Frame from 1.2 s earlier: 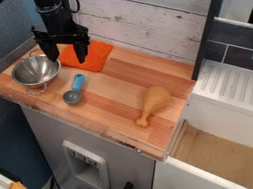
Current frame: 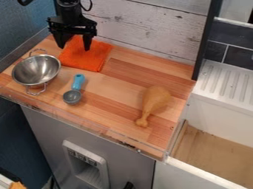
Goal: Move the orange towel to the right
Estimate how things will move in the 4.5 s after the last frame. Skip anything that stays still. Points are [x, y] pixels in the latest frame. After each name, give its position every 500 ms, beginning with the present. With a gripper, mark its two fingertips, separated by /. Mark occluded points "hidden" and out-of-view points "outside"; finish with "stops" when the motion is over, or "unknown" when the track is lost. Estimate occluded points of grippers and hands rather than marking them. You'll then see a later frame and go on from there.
orange towel: [85, 54] [86, 55] [87, 55] [99, 61] [117, 70] [130, 80] [121, 91] [112, 103] [110, 107] [110, 107]
black robot gripper: [62, 48]/[87, 51] [65, 52]/[89, 54] [68, 57]/[92, 58] [80, 63]/[104, 65] [98, 70]/[122, 75] [111, 78]/[134, 85] [102, 90]/[126, 97] [93, 103]/[117, 112] [92, 91]/[118, 99] [93, 77]/[122, 83]

